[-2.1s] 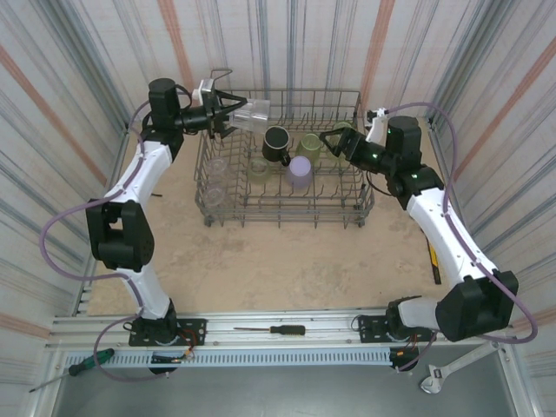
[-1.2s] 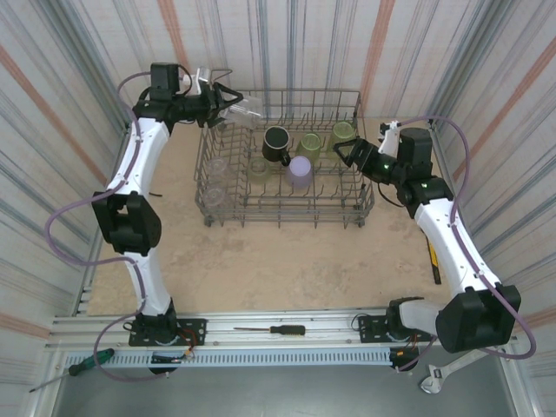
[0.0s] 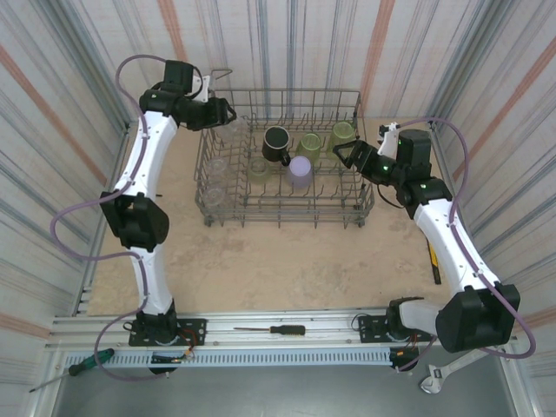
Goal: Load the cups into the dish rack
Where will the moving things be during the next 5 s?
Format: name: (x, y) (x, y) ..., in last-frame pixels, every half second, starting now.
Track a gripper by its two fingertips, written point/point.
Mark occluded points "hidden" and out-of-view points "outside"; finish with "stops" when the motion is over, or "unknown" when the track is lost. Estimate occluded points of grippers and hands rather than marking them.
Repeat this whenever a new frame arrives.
clear plastic cup: (232, 129) (230, 135) (228, 140) (226, 142) (225, 144) (223, 145) (219, 147) (216, 148) stops
robot's left gripper: (215, 121)/(234, 117) (217, 125)/(238, 124) (219, 126)/(240, 129) (219, 132)/(240, 134) (219, 132)/(240, 135) (219, 133)/(240, 136) (217, 134)/(237, 138) (212, 133)/(233, 137) (212, 134)/(233, 138) (211, 135)/(232, 139) (206, 140)/(234, 145)

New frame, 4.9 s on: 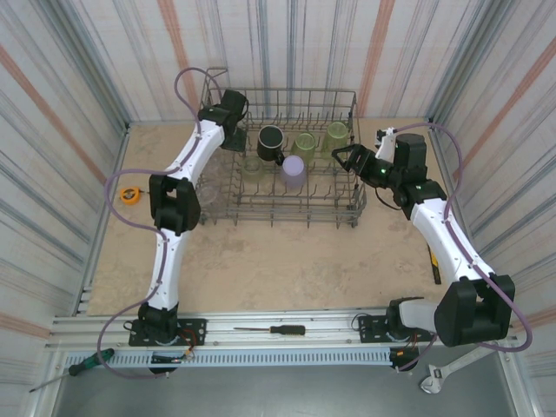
robot's left gripper: (206, 140)/(233, 145) (205, 138)/(234, 140) (205, 137)/(233, 138) (202, 137)/(231, 137) (207, 136)/(235, 131) (208, 134)/(235, 127) (210, 130)/(234, 118) (217, 122)/(236, 106) (220, 111)/(234, 92) (206, 89)/(223, 73) (162, 122)/(188, 107)
robot's right gripper: (334, 153)/(352, 165) (334, 153)/(352, 165) (334, 153)/(352, 165) (335, 152)/(353, 163) (336, 152)/(353, 164) (336, 152)/(354, 164) (336, 152)/(354, 164) (336, 152)/(354, 163) (336, 152)/(354, 163) (341, 153)/(359, 166) (365, 155)/(387, 170)

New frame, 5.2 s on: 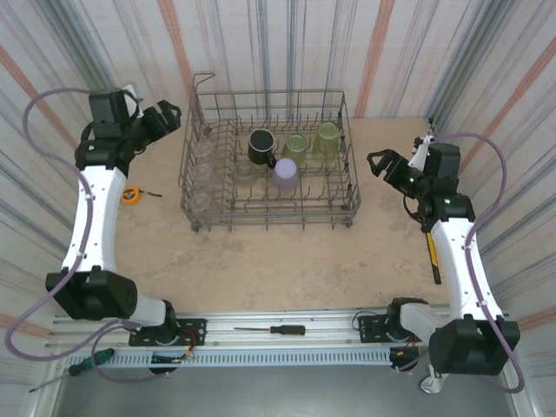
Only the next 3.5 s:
robot's left gripper: (152, 127)/(178, 112) (125, 167)/(154, 150) (126, 212)/(154, 195) (141, 216)/(171, 204) (147, 204)/(176, 196) (159, 194)/(189, 191) stops
robot's right gripper: (370, 157)/(392, 171) (387, 161)/(413, 178) (404, 179)/(433, 196) (402, 189)/(430, 206) (393, 191)/(423, 202) (382, 193)/(412, 200) (377, 192)/(405, 197) (377, 192)/(406, 197)

